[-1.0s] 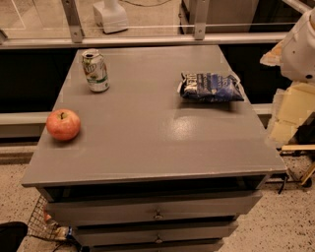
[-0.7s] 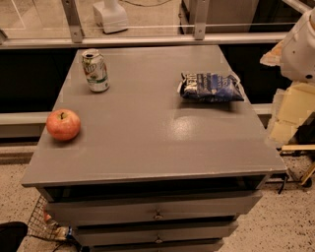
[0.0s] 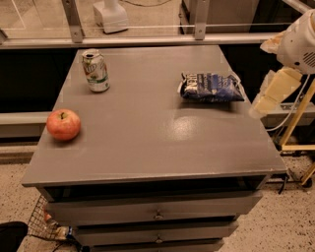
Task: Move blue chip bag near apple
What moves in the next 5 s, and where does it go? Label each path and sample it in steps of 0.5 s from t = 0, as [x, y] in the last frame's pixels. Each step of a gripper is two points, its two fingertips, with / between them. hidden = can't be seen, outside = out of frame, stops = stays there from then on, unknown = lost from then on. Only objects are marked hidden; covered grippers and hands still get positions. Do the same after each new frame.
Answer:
robot gripper: [254, 115]/[261, 47] [242, 103]/[255, 46] [236, 100]/[251, 48] [227, 101]/[240, 57] [217, 102]/[229, 66] [207, 100]/[217, 77] [204, 97]/[211, 82] stops

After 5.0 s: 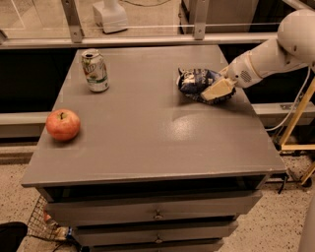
blue chip bag: [206, 86] [206, 86] [206, 86] [204, 75] [202, 64] [199, 66] [197, 68] [186, 76] [160, 96] [147, 106] [147, 106]
robot gripper: [203, 96]/[209, 83] [203, 96]/[209, 83] [203, 96]/[209, 83] [202, 85]/[208, 71] [201, 73]/[206, 59] [198, 76]/[204, 60] [195, 80]/[202, 61] [185, 89]/[192, 69] [160, 110]/[166, 89] [148, 120]/[154, 98] [147, 120]/[153, 98]

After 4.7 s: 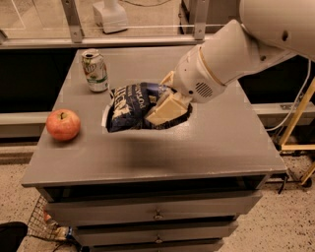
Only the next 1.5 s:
blue chip bag: [148, 106] [146, 106] [150, 118] [154, 130]
robot gripper: [148, 120]/[154, 98] [147, 120]/[153, 98] [149, 132]/[154, 86] [153, 144]/[157, 73]

